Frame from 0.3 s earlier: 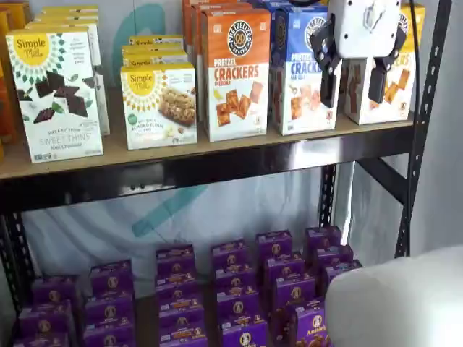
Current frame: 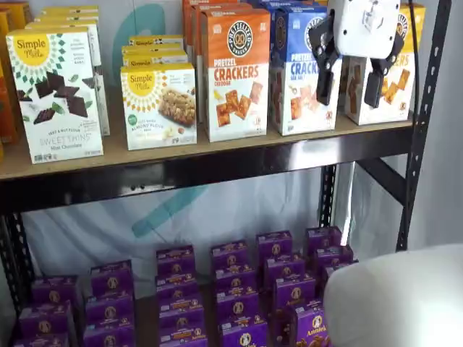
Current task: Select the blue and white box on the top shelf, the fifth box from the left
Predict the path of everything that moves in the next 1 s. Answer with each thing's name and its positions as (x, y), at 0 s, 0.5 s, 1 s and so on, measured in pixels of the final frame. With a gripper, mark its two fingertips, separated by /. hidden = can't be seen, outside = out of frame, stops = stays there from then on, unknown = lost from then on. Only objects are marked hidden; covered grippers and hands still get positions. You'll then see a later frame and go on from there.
white gripper with black fingers: (323, 103)/(371, 106) (323, 99)/(371, 97) (318, 71)/(363, 68)

